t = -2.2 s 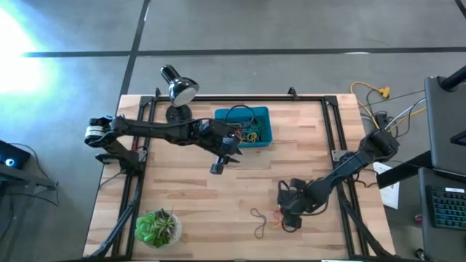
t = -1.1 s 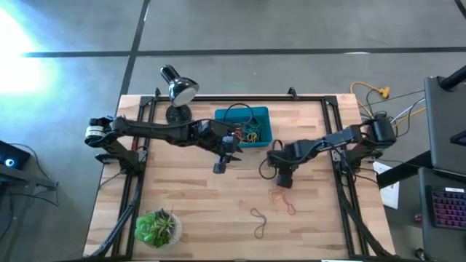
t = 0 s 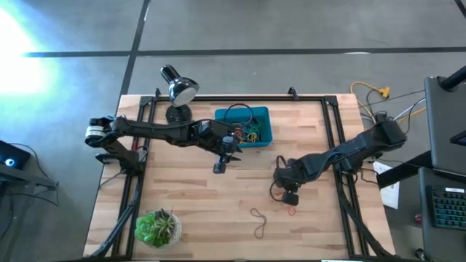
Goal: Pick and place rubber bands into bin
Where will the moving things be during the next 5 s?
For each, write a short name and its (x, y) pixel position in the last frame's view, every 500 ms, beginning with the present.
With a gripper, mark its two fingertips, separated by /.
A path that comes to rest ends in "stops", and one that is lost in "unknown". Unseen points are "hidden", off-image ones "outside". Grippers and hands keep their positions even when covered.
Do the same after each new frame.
yellow rubber band: (280, 191) (285, 166) (271, 135) (258, 123) (251, 125) stops
robot's right gripper: (286, 188)/(286, 188) (282, 158)/(282, 158) (275, 109)/(275, 109) (259, 104)/(259, 104) (256, 117)/(257, 115) (275, 142)/(275, 137) (284, 175)/(284, 171) (284, 184)/(284, 178) (287, 187)/(287, 181) (287, 187)/(287, 182) (283, 192)/(283, 186)

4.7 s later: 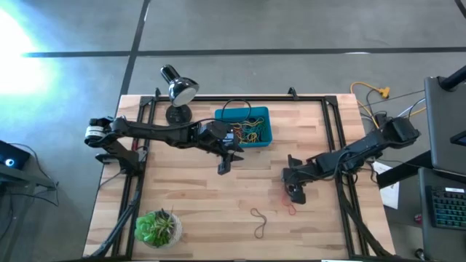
red rubber band: (288, 199) hidden hidden hidden hidden hidden hidden hidden (280, 185) stops
robot's right gripper: (286, 189)/(286, 184) (284, 185)/(285, 181) (289, 172)/(289, 168) (283, 177)/(283, 174) (284, 191)/(284, 188) (286, 192)/(286, 190) (284, 184)/(284, 184) (285, 175)/(285, 175) (285, 196)/(286, 190) (284, 194)/(286, 186) (284, 185)/(286, 176)

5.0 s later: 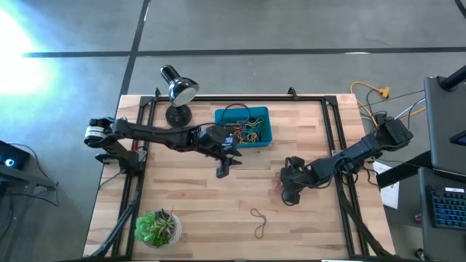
red rubber band: (280, 183) (280, 184) (278, 187) (277, 189) (277, 188) (280, 180) (279, 178) (278, 176) (278, 173) (277, 171) (278, 166)
robot's right gripper: (284, 185)/(286, 176) (283, 187)/(284, 178) (279, 199)/(279, 190) (278, 199)/(278, 196) (278, 194)/(278, 194) (278, 180)/(278, 180) (277, 167)/(277, 167) (280, 177)/(281, 172) (282, 177)/(283, 167) (281, 180)/(282, 169) (282, 176)/(283, 174)

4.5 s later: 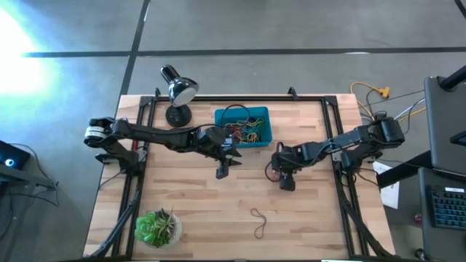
red rubber band: (277, 171) (278, 166) (279, 161) (276, 151) (256, 131) (247, 127) stops
robot's left gripper: (242, 157)/(242, 163) (241, 157)/(241, 163) (241, 157)/(241, 163) (241, 157)/(241, 163) (244, 156)/(243, 162) (244, 156)/(244, 162) (243, 156)/(243, 162) (242, 161)/(241, 167) (245, 181)/(242, 187) (269, 204)/(266, 210) (266, 207)/(264, 212)
robot's right gripper: (281, 180)/(282, 169) (282, 176)/(283, 174) (285, 174)/(285, 174) (277, 155)/(277, 155) (261, 123)/(261, 123) (256, 119)/(256, 119) (252, 126)/(254, 121) (262, 136)/(264, 131) (285, 156)/(288, 152) (300, 178)/(302, 174) (304, 186)/(305, 182)

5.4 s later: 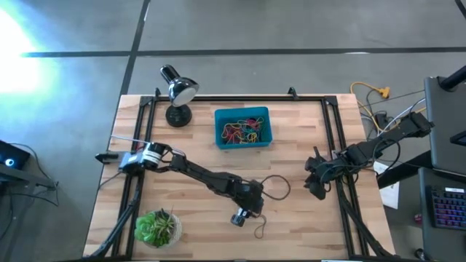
dark brown rubber band: (259, 223) (259, 222) (258, 222) (258, 222) (256, 220) (251, 205) stops
robot's left gripper: (259, 210)/(257, 216) (253, 196)/(251, 202) (258, 200)/(256, 206) (261, 203)/(259, 208) (252, 192)/(251, 197) (243, 174)/(243, 180) (245, 181)/(245, 187) (247, 189)/(247, 195) (247, 202)/(246, 207) (244, 199)/(244, 204) (244, 200)/(244, 200)

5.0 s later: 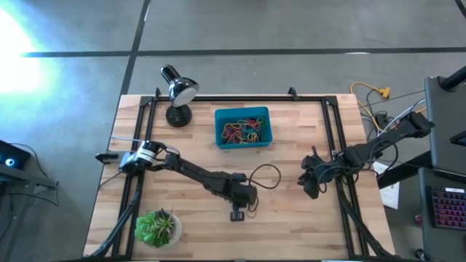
robot's left gripper: (244, 200)/(244, 200) (256, 193)/(256, 193) (259, 182)/(259, 182) (250, 183)/(251, 186) (247, 183)/(249, 190) (245, 188)/(248, 197) (250, 199)/(252, 209) (250, 200)/(251, 211) (252, 200)/(251, 211) (252, 204)/(252, 215) (251, 206)/(251, 215)

